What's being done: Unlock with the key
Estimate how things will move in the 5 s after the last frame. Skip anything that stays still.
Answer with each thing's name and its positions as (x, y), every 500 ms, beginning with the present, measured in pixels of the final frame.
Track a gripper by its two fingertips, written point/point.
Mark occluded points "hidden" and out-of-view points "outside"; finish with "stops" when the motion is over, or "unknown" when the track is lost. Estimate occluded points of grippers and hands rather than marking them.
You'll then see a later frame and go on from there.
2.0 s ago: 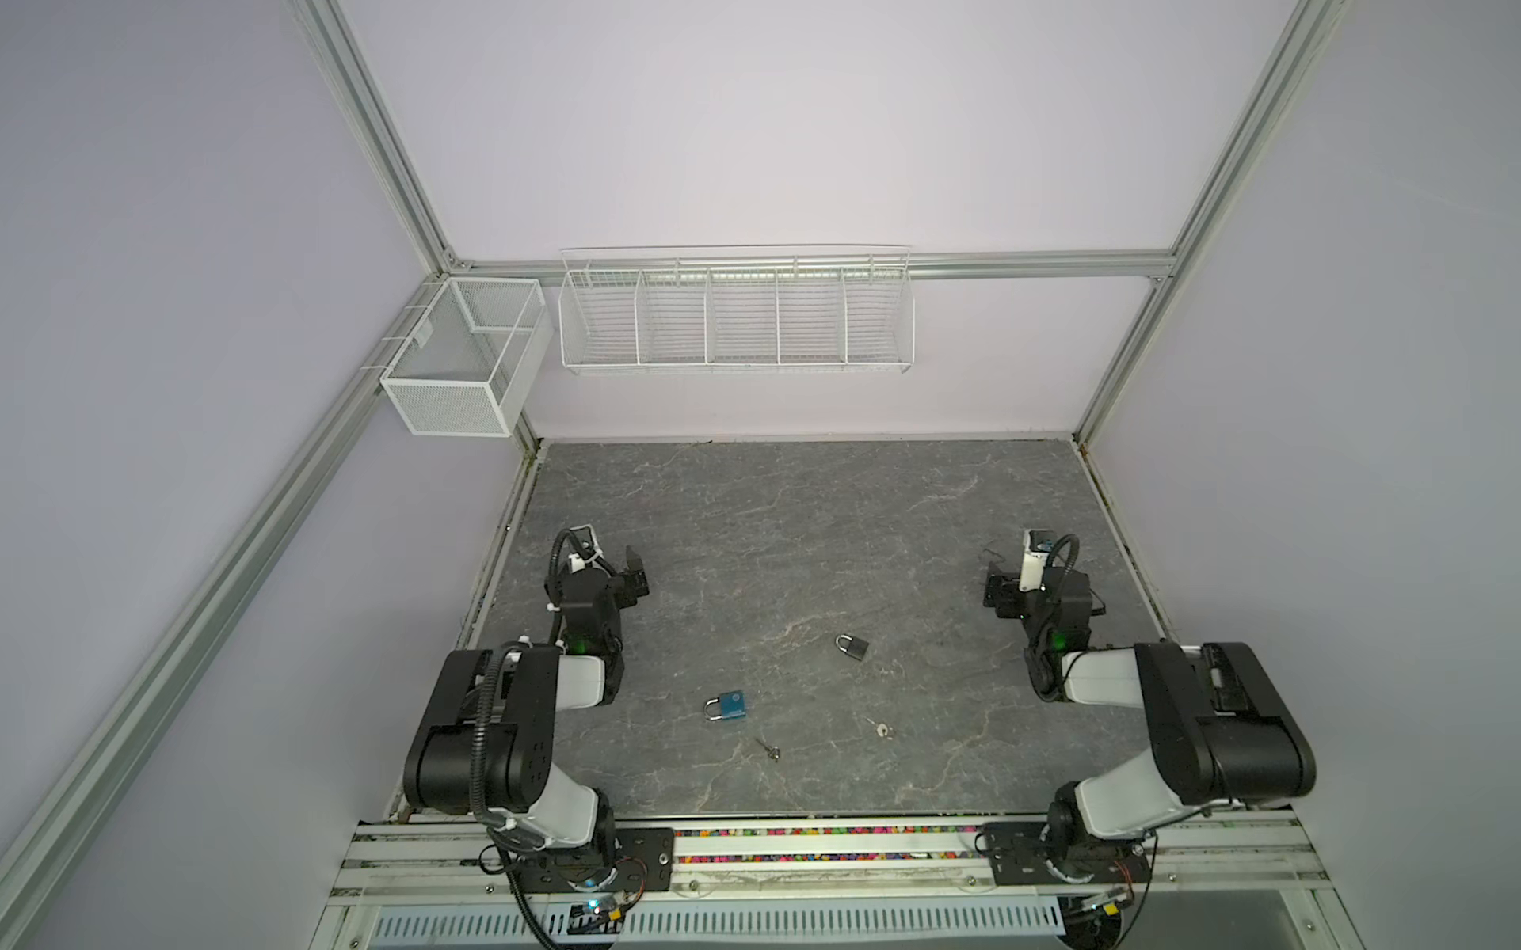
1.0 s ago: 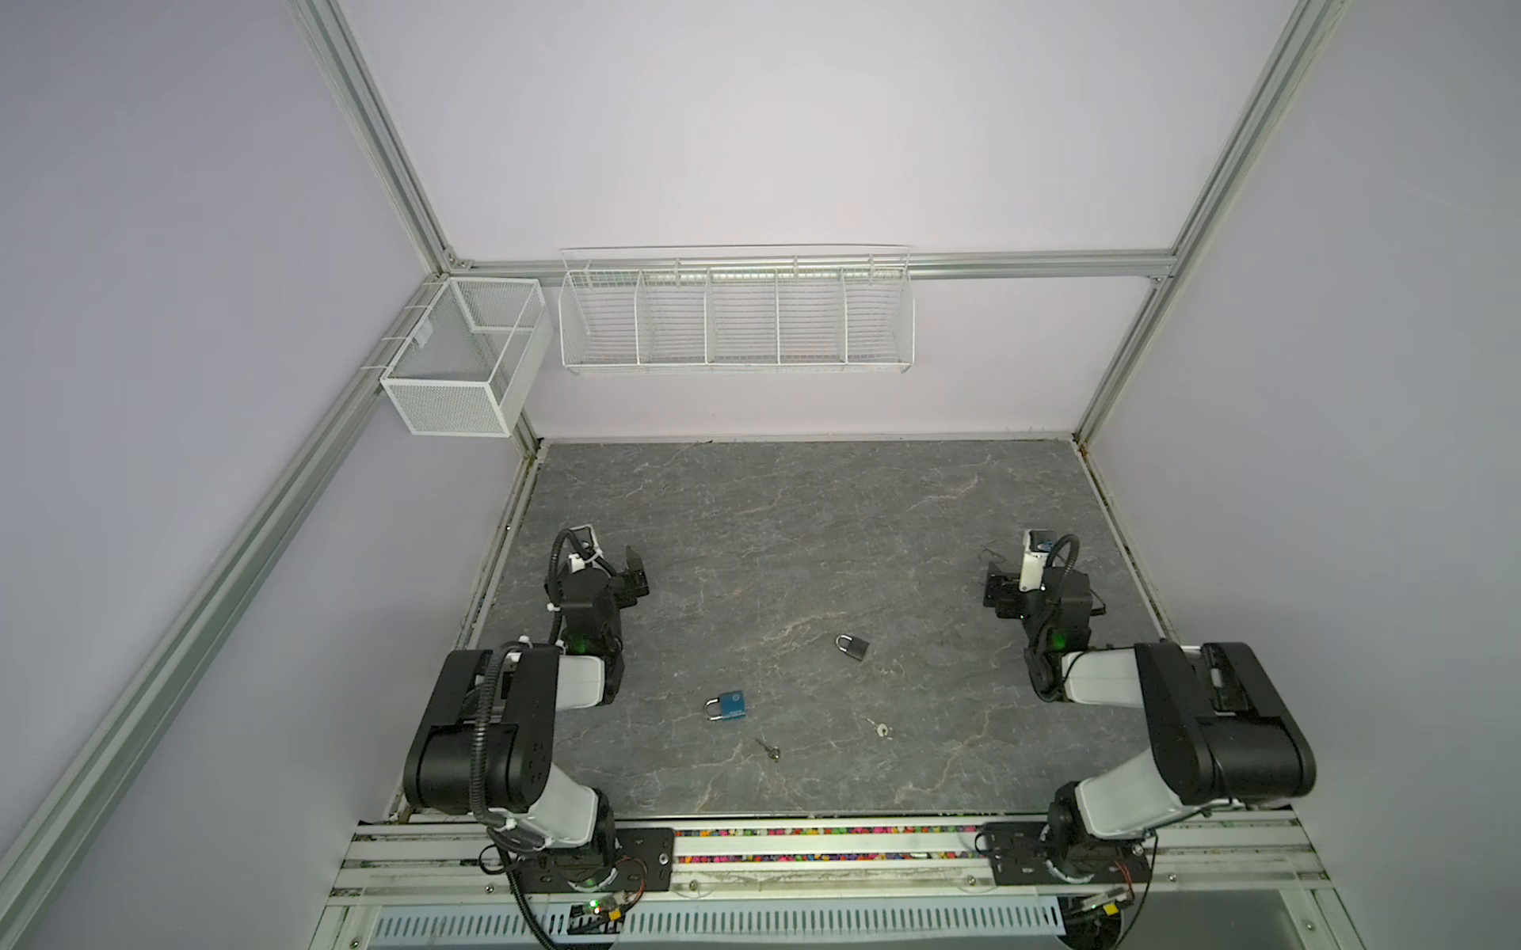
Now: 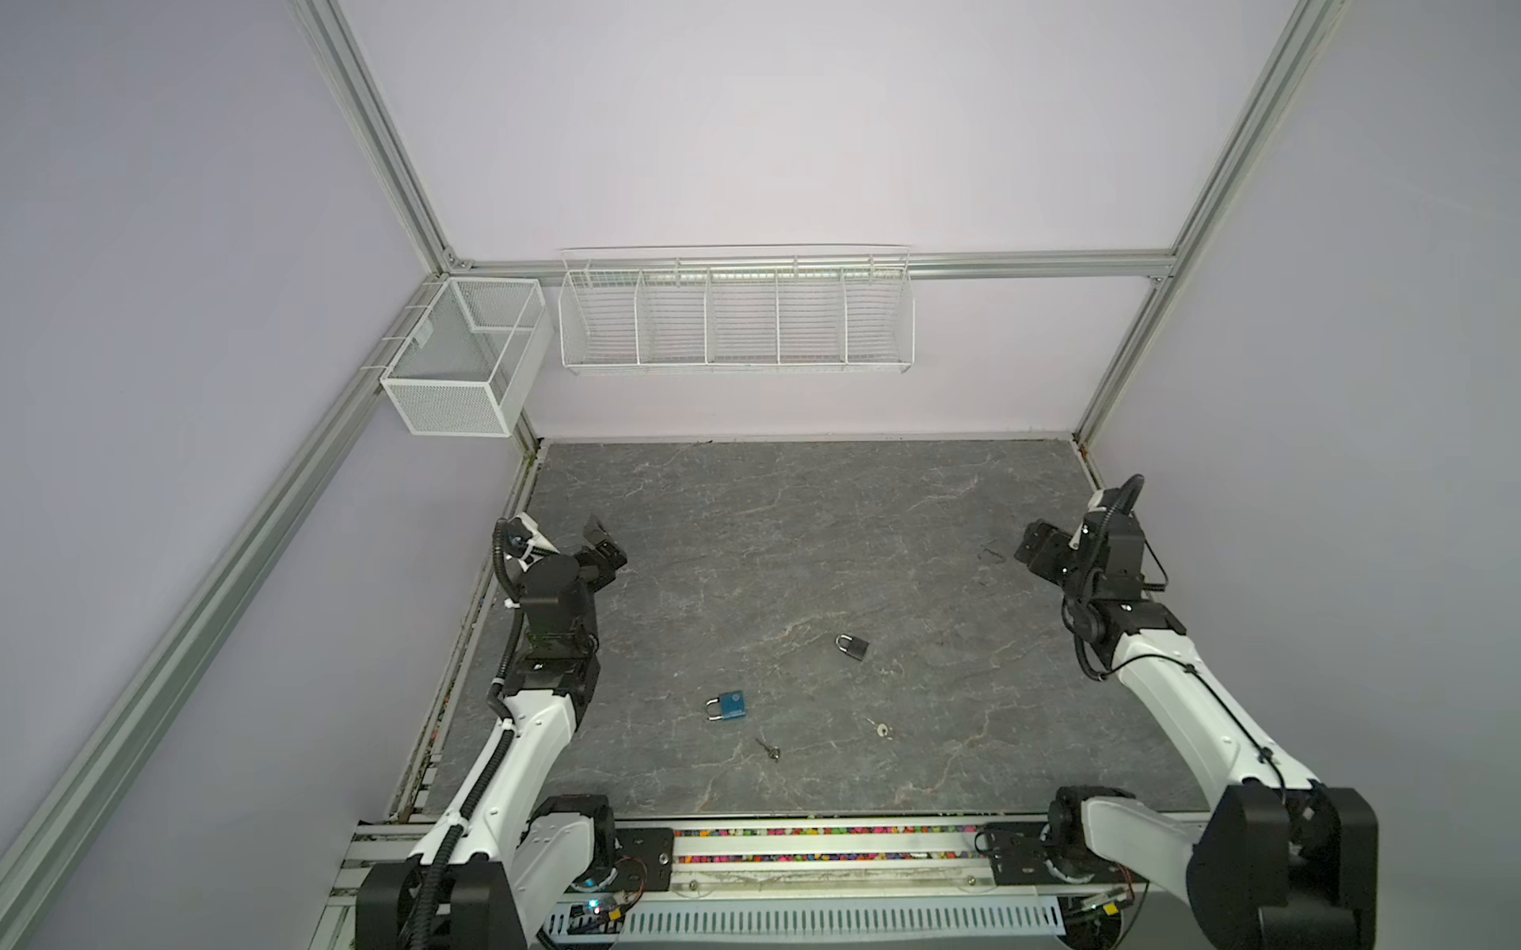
robot's left gripper: (540, 555)/(595, 520) (598, 595)/(647, 563) (639, 646)/(689, 618) (654, 679)/(707, 651) (635, 700)/(691, 668) (634, 701)/(689, 668) (635, 699)/(689, 667) (635, 698)/(690, 666) (638, 686)/(691, 651) (673, 634)/(715, 599) (754, 563)/(782, 540)
robot's right gripper: (1029, 527)/(1077, 551) (909, 597)/(962, 598) (798, 692)/(857, 666) (774, 739)/(812, 719) (766, 765)/(794, 751) (774, 760)/(793, 751) (772, 757)/(785, 751) (773, 753)/(778, 751) (788, 735)/(790, 734) (824, 657)/(827, 656) (858, 573)/(861, 572)

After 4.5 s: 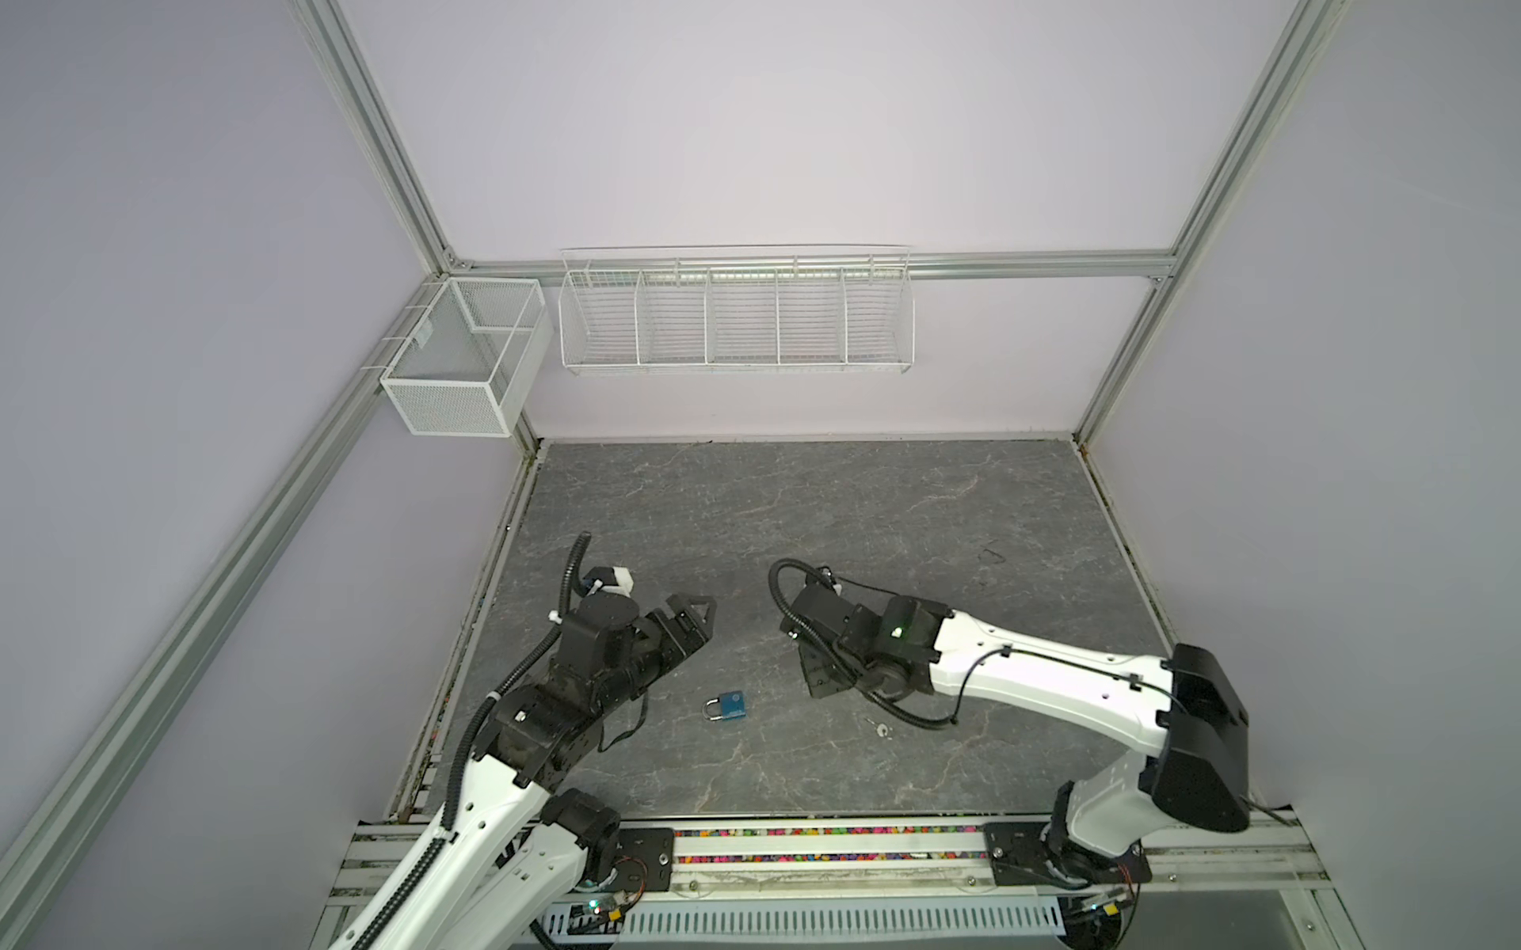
small dark metal key: hidden hidden (853, 556) (851, 555) (848, 553) (848, 542) (862, 516) stops
robot's left gripper: (669, 639)/(711, 604) (750, 567)/(778, 543) (804, 531)/(826, 524) (832, 539)/(844, 537) (840, 538)/(842, 538) (840, 528)/(841, 528) (857, 494)/(858, 495) stops
robot's right gripper: (821, 663)/(824, 662) (858, 576)/(860, 576) (855, 565)/(858, 564) (852, 560)/(855, 559) (850, 559)/(853, 559) (845, 562)/(874, 556) (869, 531)/(886, 521) (857, 521)/(861, 512) (866, 516)/(868, 511) stops

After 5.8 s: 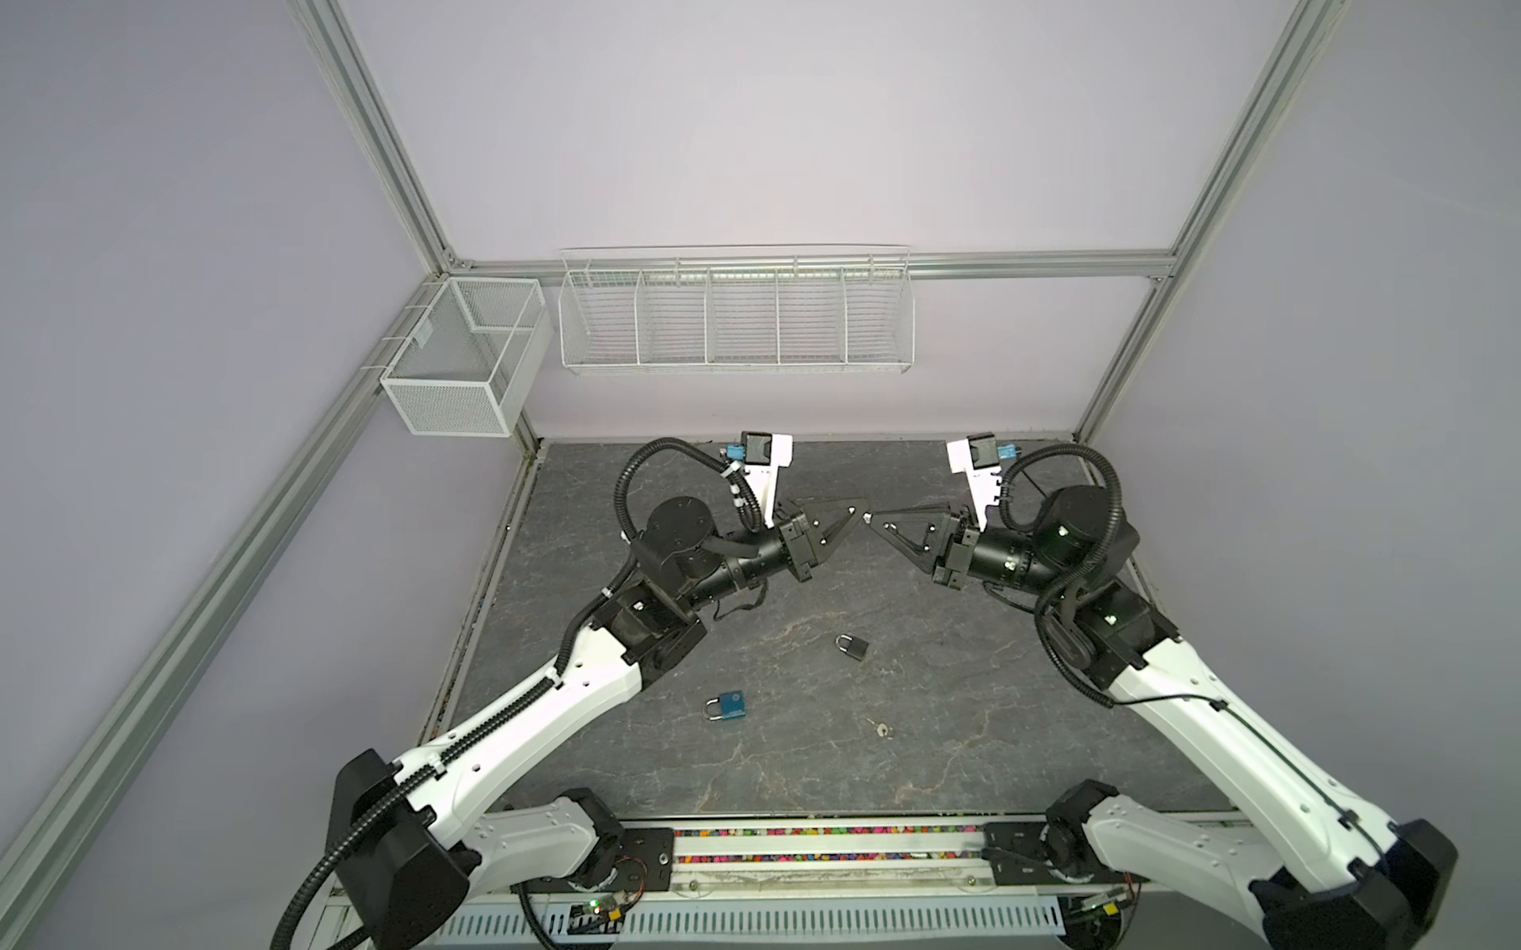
small dark metal key: (865, 515) (870, 519) (858, 568) (844, 608) (841, 610) (841, 610) (848, 609) (855, 606) (858, 606) (863, 606) (846, 607)
robot's left gripper: (861, 501)/(862, 502) (827, 485)/(845, 491) (739, 582)/(767, 564) (720, 730)/(748, 698) (719, 736)/(746, 702) (719, 700)/(749, 671) (712, 706)/(745, 681) (720, 709)/(749, 688) (726, 707)/(747, 693) (733, 697)/(751, 683) (738, 620)/(753, 603)
robot's right gripper: (871, 520)/(872, 519) (876, 522)/(877, 522) (858, 567)/(859, 566) (843, 617)/(844, 616) (841, 613)/(842, 612) (841, 612)/(843, 611) (846, 614)/(848, 614) (858, 609)/(860, 609) stops

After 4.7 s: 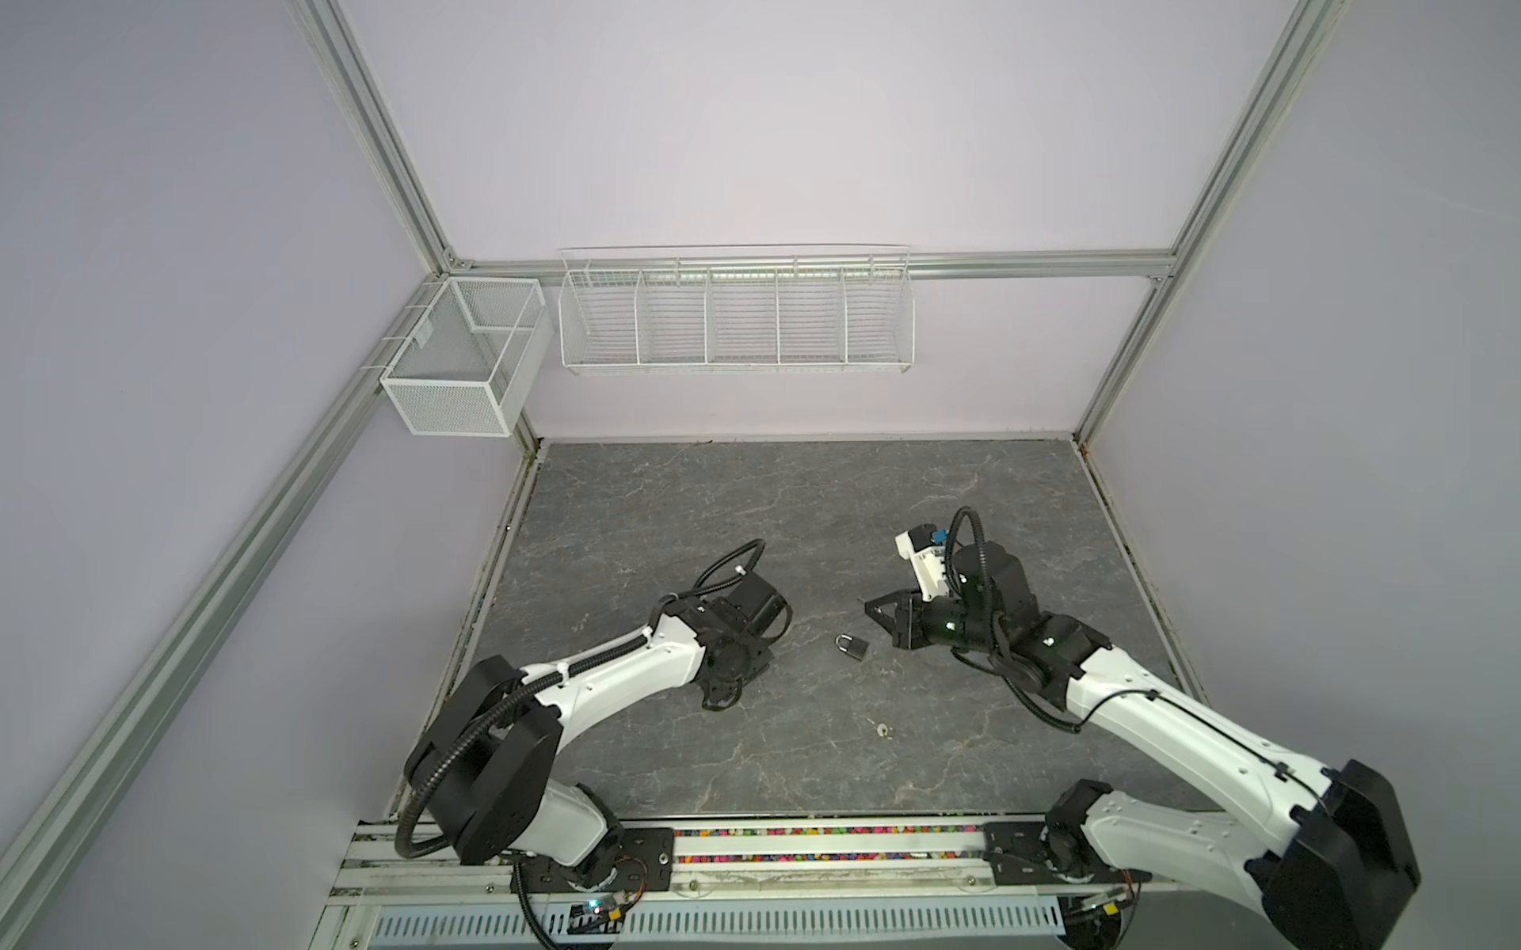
small dark metal key: (865, 606) (836, 607) (819, 594) (809, 572) (810, 563) stops
robot's left gripper: (733, 681)/(751, 666) (740, 593)/(754, 576) (774, 556)/(782, 538) (791, 558)/(799, 539) (794, 552)/(802, 534) (795, 550)/(803, 532) stops
robot's right gripper: (865, 609)/(867, 609) (844, 612)/(846, 611) (812, 588)/(814, 588) (809, 574)/(811, 573) (813, 570)/(814, 569) (813, 566)/(815, 565) (813, 565)/(814, 564) (811, 561)/(813, 560) (811, 557)/(813, 556) stops

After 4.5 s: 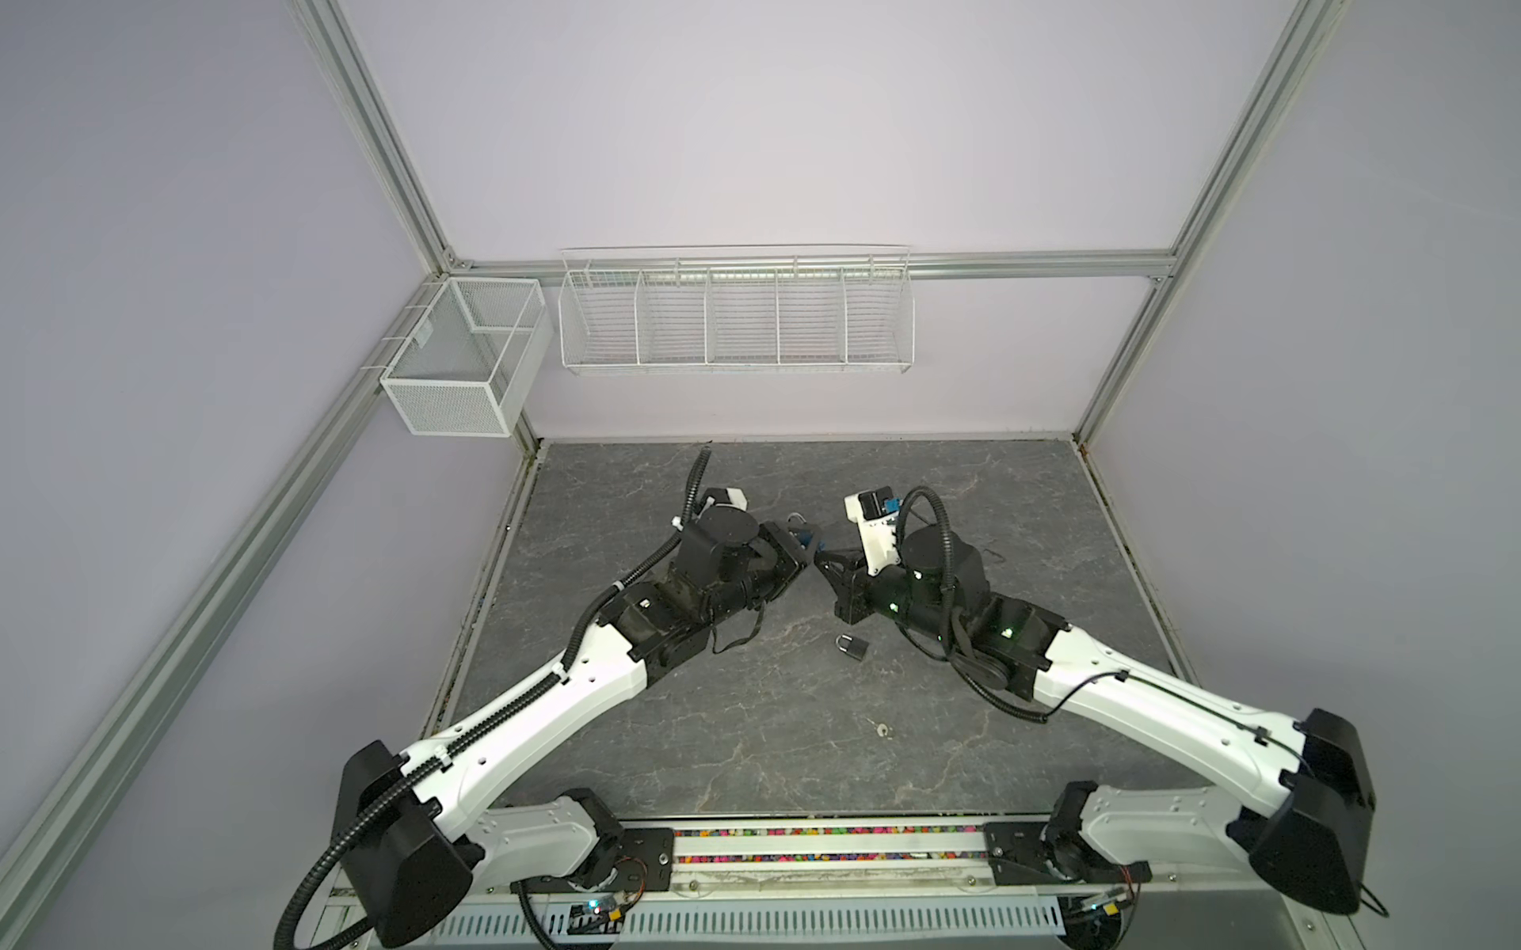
blue padlock: (801, 534) (801, 533) (801, 532) (799, 531) (795, 528) (790, 522) (822, 482) (818, 499) (822, 499) (818, 511) (813, 515)
small dark metal key: (815, 553) (815, 553) (815, 553) (814, 553) (809, 549) (804, 543) (825, 511) (822, 527) (825, 527) (827, 534) hidden
robot's left gripper: (805, 550)/(818, 535) (802, 548)/(815, 532) (801, 547)/(814, 532) (803, 547)/(816, 532) (799, 545)/(810, 529) (797, 538)/(807, 523) (801, 510)/(801, 509) (790, 529)/(800, 518) (776, 515)/(815, 498) (792, 526)/(835, 509) (805, 526)/(835, 514)
robot's right gripper: (815, 557)/(817, 556) (816, 556)/(824, 552) (817, 558)/(825, 555) (818, 560)/(820, 559) (810, 554)/(812, 553) (807, 549)/(808, 549) (817, 517)/(818, 517) (818, 531)/(820, 531) (822, 531)/(824, 530) (815, 540)/(817, 540) (814, 546)/(816, 545)

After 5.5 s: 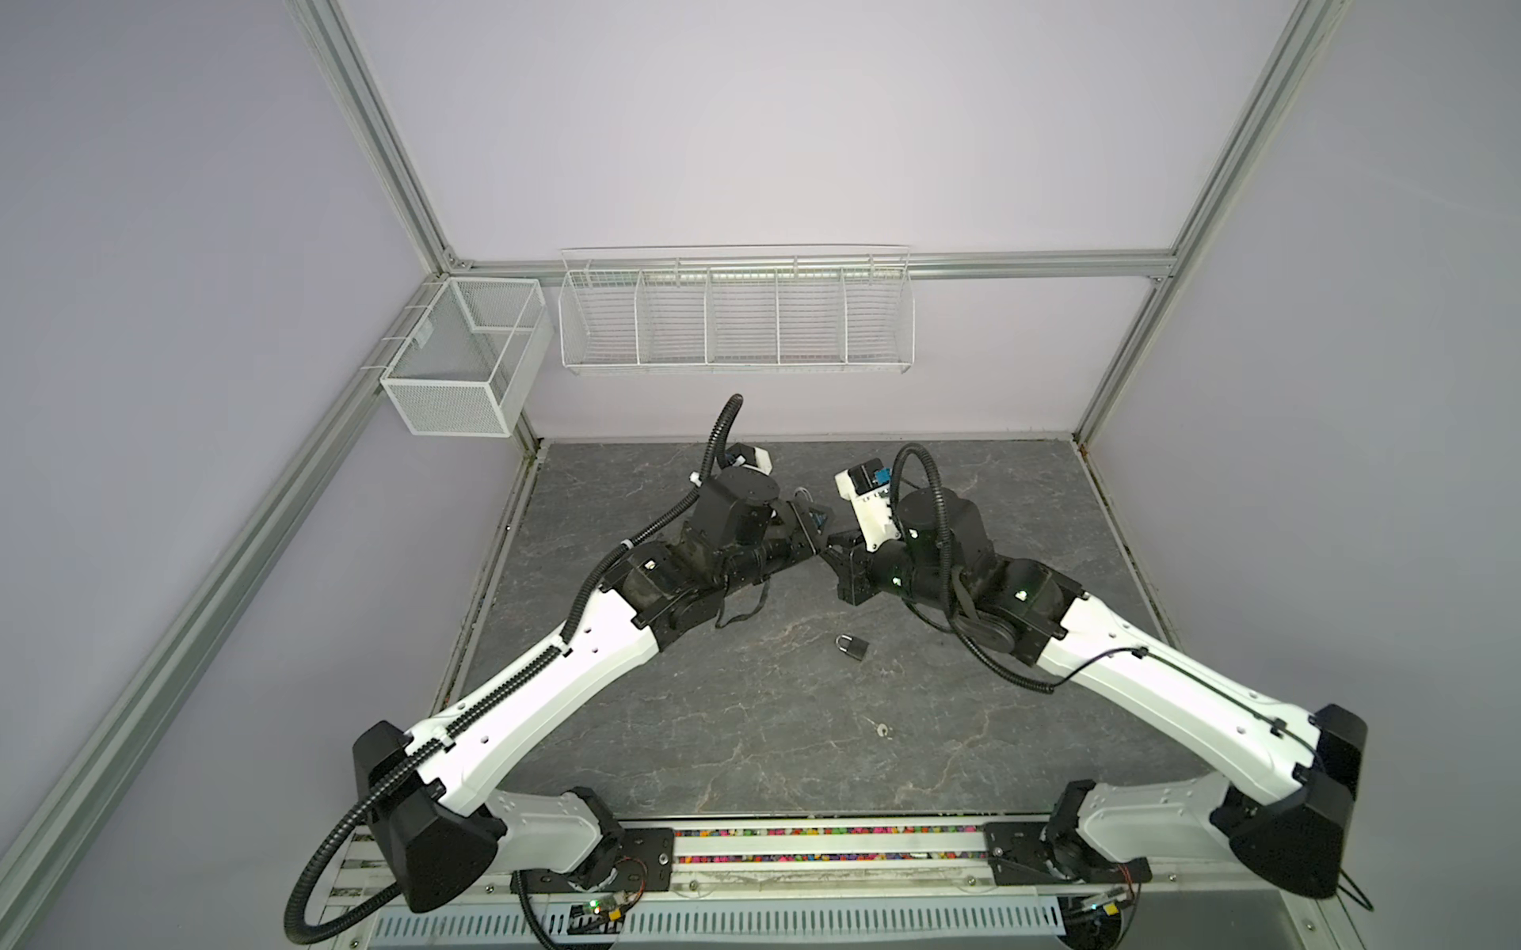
blue padlock: (810, 515) (803, 517) (797, 516) (793, 512) (789, 513) (784, 512) (781, 504) (787, 495) (789, 487) (791, 492) (796, 501)
small dark metal key: hidden (813, 544) (809, 542) (806, 541) (804, 538) (799, 534) (798, 528) (803, 521) (803, 513) (808, 518) (815, 522)
robot's left gripper: (808, 524)/(828, 514) (802, 527)/(821, 515) (792, 528)/(809, 515) (792, 523)/(808, 509) (792, 524)/(807, 510) (789, 525)/(802, 511) (791, 513)/(801, 501) (798, 503)/(808, 493) (802, 493)/(810, 484) (803, 500)/(812, 491) (806, 512)/(819, 496)

